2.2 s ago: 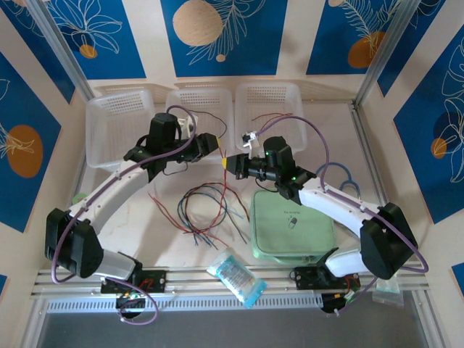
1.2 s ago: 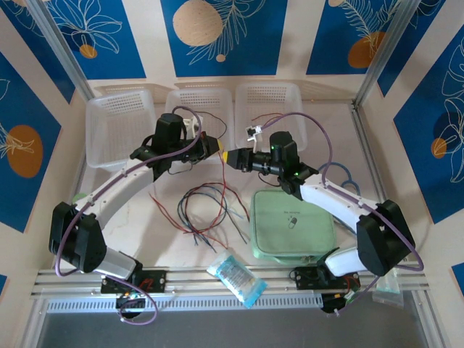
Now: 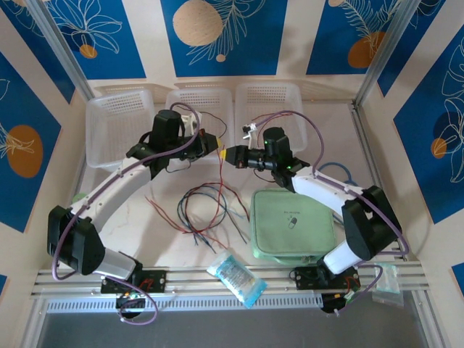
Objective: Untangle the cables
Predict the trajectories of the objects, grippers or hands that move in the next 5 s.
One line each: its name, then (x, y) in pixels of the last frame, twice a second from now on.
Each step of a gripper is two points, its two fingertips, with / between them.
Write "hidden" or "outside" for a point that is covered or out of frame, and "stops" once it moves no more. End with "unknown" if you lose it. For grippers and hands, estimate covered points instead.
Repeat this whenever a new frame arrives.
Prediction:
red wire: (215, 215) (226, 195) (229, 150) (273, 125) (303, 146) (316, 122) (312, 93) (299, 72) (285, 78) (277, 88) (270, 92)
red wire: (218, 213) (227, 189) (223, 142) (215, 122) (186, 146) (169, 165) (162, 186) (166, 184) stops
robot's left gripper: (220, 145)/(220, 145) (200, 123)/(200, 123) (166, 111)/(167, 111) (137, 109)/(137, 109) (107, 116)/(107, 116) (103, 118)/(103, 118) (114, 121)/(114, 121) (119, 123)/(119, 123) (120, 123)/(120, 123) stops
robot's right gripper: (223, 153)/(223, 153) (261, 127)/(261, 127) (301, 112)/(301, 112) (338, 105)/(338, 105) (368, 108)/(368, 108) (371, 99)/(371, 99) (361, 38)/(361, 38) outside (314, 47)/(314, 47) (292, 90)/(292, 90) (306, 35)/(306, 35)

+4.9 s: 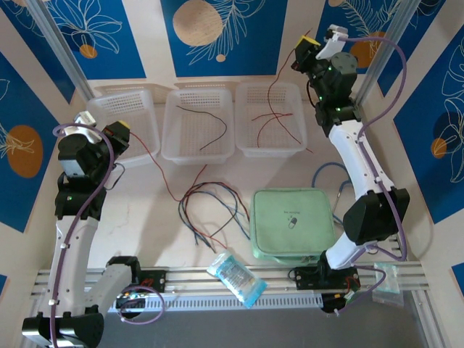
red wire: (270, 95) (272, 81) (271, 91) (269, 107) (268, 120) stops
red wire: (167, 183) (167, 183) (167, 184) (167, 185) (167, 182) (166, 166) (165, 150) (195, 124) (233, 96) (256, 82) (257, 86)
robot's left gripper: (123, 123)/(123, 123) (124, 124)/(124, 123) (125, 125)/(125, 125) (125, 127)/(125, 127) (127, 127)/(127, 127) (126, 119)/(126, 119) (125, 95)/(126, 95) (166, 61)/(166, 60) (217, 13)/(217, 13) outside (256, 36)/(256, 36)
robot's right gripper: (304, 39)/(304, 39) (315, 18)/(315, 18) (316, 9)/(316, 9) (290, 67)/(290, 67) (277, 105)/(277, 105) (280, 122)/(287, 123) (281, 100)/(299, 106) (282, 95)/(301, 102) (300, 90)/(319, 98) (310, 91)/(328, 100) (295, 102)/(312, 106)

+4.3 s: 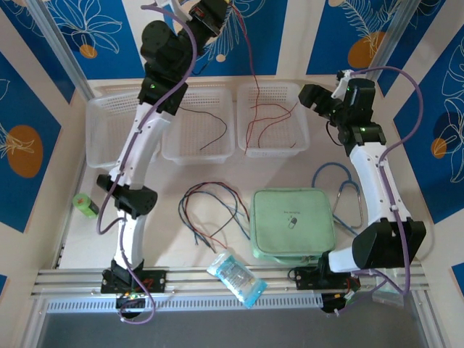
red wire: (256, 80) (256, 84) (257, 89) (258, 92) (274, 72) (282, 80) (277, 104) (271, 120) stops
robot's left gripper: outside (246, 16)/(246, 16) (257, 27)/(257, 27) (255, 20)/(255, 20) (254, 22)/(254, 22) (254, 47)/(254, 47) (261, 101)/(261, 101) (261, 129)/(261, 129) (252, 116)/(266, 116) (240, 102)/(256, 102) (231, 106)/(247, 106)
robot's right gripper: (305, 91)/(323, 99) (307, 96)/(325, 104) (263, 110)/(278, 107) (252, 95)/(259, 93) (264, 81)/(264, 81) (297, 56)/(297, 56) (286, 101)/(286, 102) (276, 122)/(278, 122) (275, 124)/(286, 124) (275, 127)/(293, 119) (293, 123)/(313, 109)

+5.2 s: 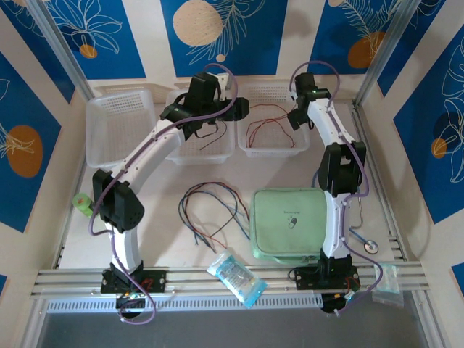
red wire: (202, 193) (202, 193) (202, 193) (202, 193) (202, 193) (202, 192) (202, 192) (205, 190) (215, 183) (221, 173) (222, 173)
black wire: (197, 194) (197, 194) (197, 194) (197, 194) (197, 194) (197, 193) (197, 192) (201, 190) (213, 182) (219, 169) (220, 170)
robot's left gripper: (229, 107)/(246, 107) (221, 119)/(237, 119) (192, 161)/(207, 160) (165, 193)/(178, 187) (164, 206)/(176, 198) (163, 208)/(175, 200) (164, 208)/(175, 201) (169, 201)/(178, 193) (170, 172)/(179, 164) (184, 155)/(191, 149) (214, 160)/(220, 155)
robot's right gripper: (299, 124)/(321, 112) (285, 103)/(312, 100) (251, 154)/(273, 151) (220, 220)/(231, 205) (209, 236)/(213, 224) (209, 240)/(211, 232) (211, 236)/(211, 236) (210, 217)/(210, 217) (218, 178)/(218, 178) (224, 155)/(224, 155) (223, 155)/(224, 155)

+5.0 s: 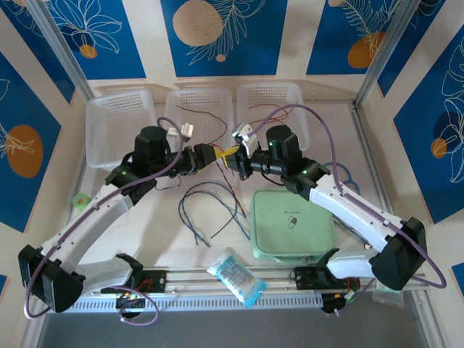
red wire: (222, 173) (223, 172) (228, 163) (232, 153) (240, 143) (253, 129) (266, 116) (292, 117) (327, 125) (363, 140) (383, 134)
black wire: (220, 170) (222, 169) (226, 161) (231, 152) (228, 143) (216, 133) (203, 122) (195, 127) (190, 142) (171, 171) (169, 178)
robot's left gripper: (213, 160)/(220, 155) (224, 163)/(230, 160) (228, 162)/(228, 162) (219, 151)/(219, 151) (189, 132)/(189, 132) (157, 128)/(157, 128) (135, 132)/(136, 132) (118, 141)/(118, 141) (112, 151)/(112, 151) (110, 169)/(110, 169) (114, 164)/(114, 164)
robot's right gripper: (224, 155)/(224, 155) (225, 153)/(225, 152) (226, 151)/(226, 151) (241, 141)/(241, 141) (263, 131)/(263, 130) (291, 118)/(291, 118) (332, 110)/(333, 110) (380, 117)/(380, 117) (407, 124)/(407, 124) (424, 130)/(424, 130) (420, 115)/(421, 115)

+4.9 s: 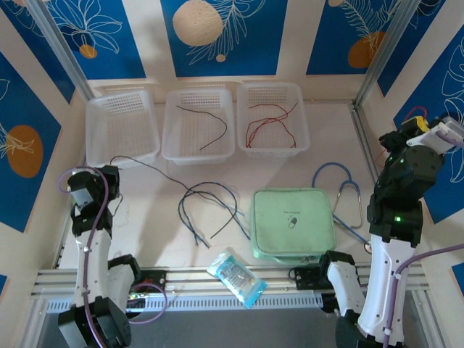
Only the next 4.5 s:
red wire: (390, 144) (356, 92) (319, 59) (293, 71) (274, 105) (265, 121) stops
black wire: (169, 178) (171, 178) (171, 178) (170, 178) (169, 178) (165, 177) (161, 167) (162, 153) (180, 122) (185, 62)
robot's left gripper: (114, 168)/(114, 167) (117, 160)/(117, 160) (119, 159)/(119, 159) (120, 159)/(120, 159) (119, 155)/(119, 155) (117, 150)/(117, 149) (113, 133)/(113, 133) (127, 101)/(127, 101) (149, 60)/(149, 60) (148, 2)/(148, 2)
robot's right gripper: (422, 121)/(422, 121) (391, 75)/(391, 75) (352, 27)/(353, 27) (313, 47)/(313, 47) (283, 113)/(284, 113) (272, 134)/(274, 134) (268, 122)/(286, 124) (272, 106)/(293, 109) (273, 115)/(296, 117) (277, 116)/(300, 118)

